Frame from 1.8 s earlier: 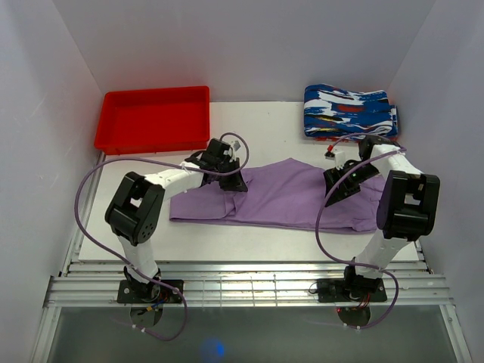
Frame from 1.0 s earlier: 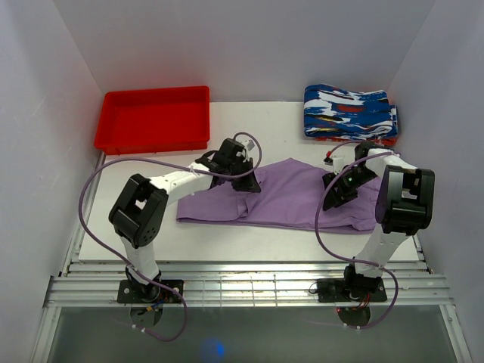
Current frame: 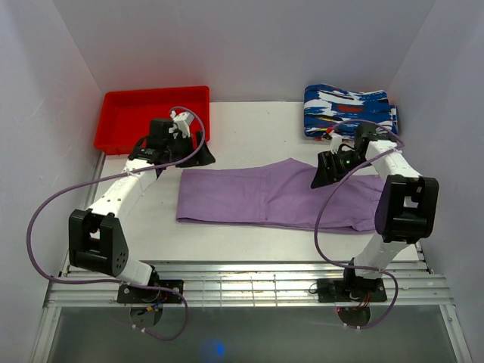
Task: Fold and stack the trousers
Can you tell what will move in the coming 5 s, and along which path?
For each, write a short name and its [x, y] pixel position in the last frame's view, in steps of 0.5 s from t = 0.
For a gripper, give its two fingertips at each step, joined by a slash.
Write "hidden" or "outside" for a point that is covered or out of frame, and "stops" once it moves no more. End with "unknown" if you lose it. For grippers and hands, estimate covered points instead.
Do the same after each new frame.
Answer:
purple trousers: [290, 198] [290, 198] [290, 198] [289, 198] [256, 194] [238, 191] [253, 192] [263, 194] [272, 194] [274, 194] [277, 193]
robot's left gripper: [197, 161]/[213, 160] [164, 198]/[177, 192] [181, 205]/[186, 199] [183, 201]/[183, 201] [145, 187]/[145, 187] [146, 163]/[146, 163] [204, 161]/[204, 161] [260, 182]/[260, 182] [292, 189]/[292, 189] [313, 195]/[313, 195] [327, 193]/[327, 193]
robot's right gripper: [310, 187]/[321, 184] [281, 185]/[289, 183] [258, 198]/[264, 196] [258, 200]/[264, 198] [266, 183]/[276, 176] [325, 186]/[343, 186] [327, 203]/[342, 207] [328, 206]/[328, 206] stops

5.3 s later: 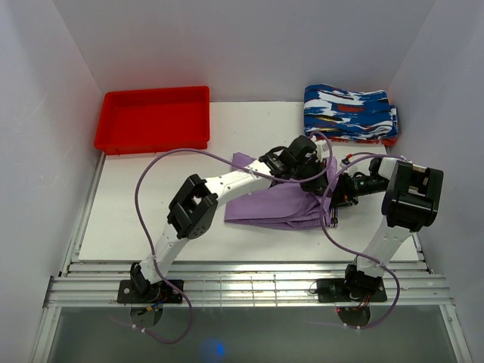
robot's left gripper: [332, 196]/[332, 196] [329, 203]/[329, 203] [326, 199]/[326, 199] [333, 197]/[333, 197] [310, 200]/[325, 199] [263, 169]/[272, 169] [249, 205]/[255, 203] [244, 191]/[251, 193] [246, 174]/[253, 184] [257, 145]/[263, 155] [263, 160]/[267, 166]
robot's right gripper: [324, 206]/[324, 206] [329, 202]/[330, 202] [341, 201]/[342, 201] [332, 207]/[332, 208] [347, 189]/[349, 190] [321, 173]/[322, 173] [318, 218]/[318, 218] [331, 195]/[340, 191] [311, 159]/[316, 158] [290, 209]/[295, 196] [285, 221]/[286, 204]

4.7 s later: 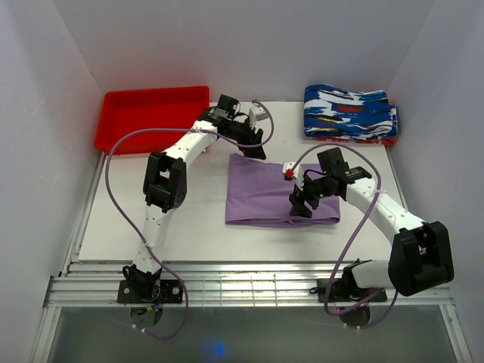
purple trousers: [282, 194] [282, 194] [282, 194] [284, 192] [284, 191] [284, 191] [284, 191] [284, 191] [284, 190] [284, 187] [284, 183]
robot's left gripper: [261, 149]/[266, 158] [264, 163]/[267, 168] [265, 170]/[265, 170] [265, 157]/[269, 162] [240, 109]/[253, 126] [279, 174]/[284, 197] [305, 199]/[306, 223] [316, 208]/[316, 232] [311, 217]/[311, 218] [317, 201]/[317, 201] [314, 203]/[314, 203]
robot's right gripper: [289, 214]/[293, 197] [285, 223]/[286, 206] [285, 214]/[285, 213] [289, 225]/[289, 210] [319, 188]/[337, 172] [348, 200]/[363, 208] [335, 207]/[340, 212] [335, 202]/[335, 202] [335, 192]/[342, 203] [342, 194]/[348, 207] [331, 196]/[332, 210]

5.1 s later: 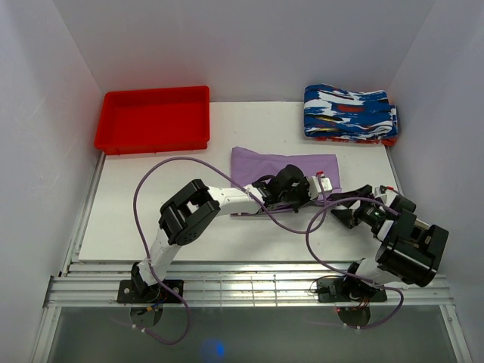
purple trousers: [284, 182] [284, 182] [284, 183] [285, 183] [283, 185] [280, 170] [284, 132] [288, 100] [303, 70] [325, 78] [344, 93]
robot's left gripper: [314, 203]/[314, 203] [313, 203]/[313, 203] [313, 203]/[313, 203] [315, 205]/[315, 205] [314, 207]/[314, 208] [267, 196]/[274, 211] [243, 191]/[252, 205] [240, 195]/[250, 210] [240, 196]/[249, 211] [240, 197]/[249, 212] [238, 203]/[247, 217]
robot's right gripper: [330, 194]/[332, 209] [325, 186]/[328, 199] [326, 191]/[331, 207] [321, 183]/[326, 198] [320, 187]/[320, 188] [322, 146]/[323, 147] [308, 106]/[310, 106] [307, 74]/[309, 74] [321, 48]/[324, 49] [361, 62]/[363, 63] [386, 93]/[387, 95]

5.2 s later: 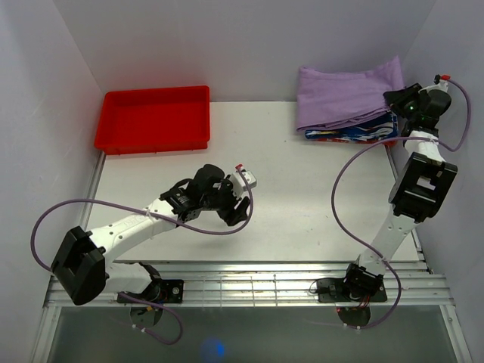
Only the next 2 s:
robot's left gripper: [239, 203]/[247, 217] [238, 205]/[247, 219] [237, 202]/[248, 217] [213, 175]/[229, 183] [174, 173]/[192, 174]
robot's right gripper: [387, 94]/[389, 95] [389, 103]/[398, 107] [381, 93]/[405, 95] [372, 70]/[399, 62] [333, 155]/[352, 147]

